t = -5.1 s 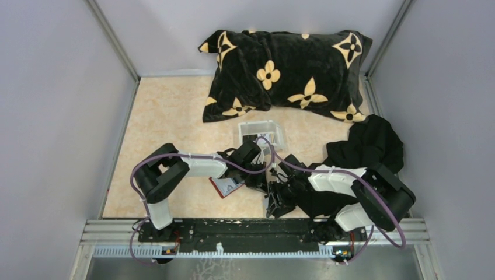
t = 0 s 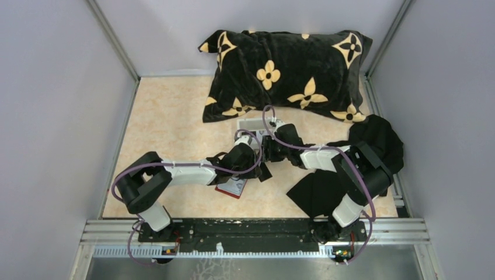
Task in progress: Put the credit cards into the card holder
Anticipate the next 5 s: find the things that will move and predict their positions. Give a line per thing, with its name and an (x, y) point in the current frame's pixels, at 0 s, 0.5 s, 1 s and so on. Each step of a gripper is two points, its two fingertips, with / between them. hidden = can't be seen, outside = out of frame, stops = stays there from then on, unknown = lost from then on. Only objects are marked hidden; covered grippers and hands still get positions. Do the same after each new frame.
red card holder: (234, 180) (233, 180) (231, 180) (229, 180) (227, 180) (226, 180) (224, 180) (222, 180) (221, 180) stops
robot's left gripper: (254, 173)/(260, 173) (249, 172)/(257, 171) (241, 172)/(249, 171) (238, 166)/(247, 165) (236, 158)/(243, 157) (243, 163)/(247, 163) (249, 170)/(251, 171) (250, 169)/(252, 169) (248, 171)/(251, 171) (231, 174)/(240, 174) (229, 175)/(238, 175)
robot's right gripper: (257, 158)/(265, 158) (257, 158)/(265, 158) (255, 159)/(264, 158) (253, 159)/(263, 158) (252, 159)/(262, 157) (251, 159)/(262, 158) (248, 159)/(259, 158) (247, 159)/(257, 158) (246, 163)/(256, 161) (249, 167)/(261, 164) (248, 171)/(262, 166)

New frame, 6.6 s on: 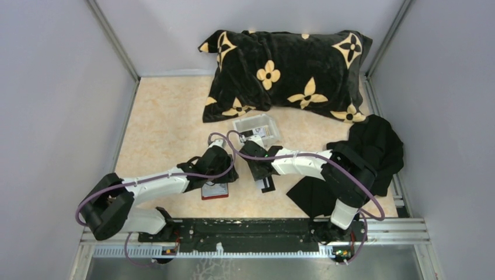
robot's left gripper: (228, 176)/(238, 175) (232, 171)/(242, 171) (233, 173)/(242, 173) (232, 175)/(242, 174) (230, 179)/(239, 178) (228, 180)/(237, 179) (228, 180)/(237, 179) (235, 182)/(238, 181) (244, 184)/(244, 184) (252, 185)/(252, 185) (255, 184)/(255, 184)
robot's right gripper: (258, 175)/(265, 173) (263, 180)/(274, 175) (257, 183)/(272, 177) (251, 183)/(266, 177) (250, 183)/(265, 176) (252, 181)/(262, 177) (258, 178)/(260, 177) (261, 182)/(263, 181) (259, 183)/(260, 182) (262, 178)/(272, 176) (258, 178)/(267, 176)

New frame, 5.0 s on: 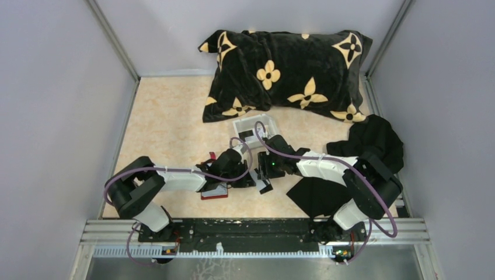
grey card with black stripe: (259, 179) (260, 178) (260, 177) (261, 176) (261, 175) (262, 174) (263, 173) stops
robot's left gripper: (254, 184)/(254, 184) (256, 186)/(256, 186) (259, 187)/(259, 187) (253, 185)/(253, 185) (246, 183)/(246, 183) (254, 181)/(254, 181) (256, 181)/(256, 181) (254, 181)/(254, 181) (239, 171)/(243, 171) (223, 143)/(236, 141) (229, 138)/(242, 137)
robot's right gripper: (259, 177)/(268, 176) (256, 175)/(264, 174) (257, 179)/(265, 178) (261, 182)/(269, 181) (264, 178)/(273, 177) (260, 180)/(268, 179) (257, 185)/(264, 185) (259, 178)/(267, 178) (255, 146)/(266, 144) (252, 128)/(265, 125) (255, 131)/(268, 128)

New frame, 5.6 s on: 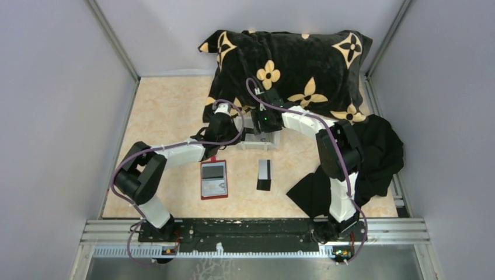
clear plastic tray: (260, 133) (258, 134) (256, 136) (256, 135) (258, 137) (262, 141) (265, 143) (266, 145) (267, 145) (268, 146) (271, 147)
silver printed card: (261, 137) (259, 139) (256, 142) (256, 142) (258, 143) (262, 145) (263, 147) (264, 149) stops
robot's left gripper: (240, 136)/(240, 136) (239, 140)/(239, 140) (241, 141)/(241, 141) (240, 140)/(241, 140) (241, 141)/(242, 141) (245, 145)/(251, 145) stops
robot's right gripper: (256, 134)/(268, 131) (253, 138)/(267, 136) (255, 137)/(269, 135) (253, 136)/(267, 133) (257, 135)/(267, 134) (261, 138)/(270, 136) (261, 137)/(272, 134) (258, 145)/(271, 141) (258, 142)/(270, 141) (267, 142)/(267, 142) (272, 143)/(272, 143)

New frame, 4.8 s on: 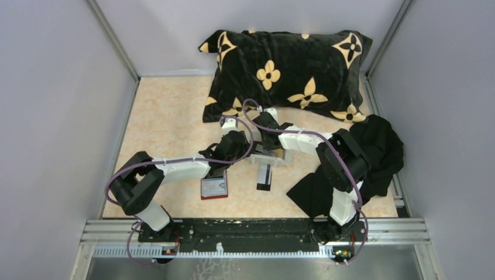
clear plastic tray: (271, 148) (270, 147) (269, 146) (268, 146) (267, 146) (264, 145) (260, 142) stops
silver printed card: (267, 150) (266, 150) (266, 150) (265, 148) (265, 148) (263, 146) (260, 142) (256, 139) (248, 136) stops
robot's left gripper: (244, 146)/(250, 145) (246, 145)/(247, 145) (248, 146)/(249, 145) (248, 146)/(248, 146) (246, 145)/(247, 145) (242, 143)/(243, 142) (240, 140)/(241, 140) stops
robot's right gripper: (271, 145)/(271, 145) (270, 146)/(277, 145) (262, 150)/(279, 149) (259, 144)/(273, 144) (266, 146)/(267, 146) (267, 145)/(268, 145) (265, 146)/(273, 144) (255, 132)/(265, 131) (242, 126)/(253, 124) (237, 130)/(249, 128) (236, 133)/(248, 131)

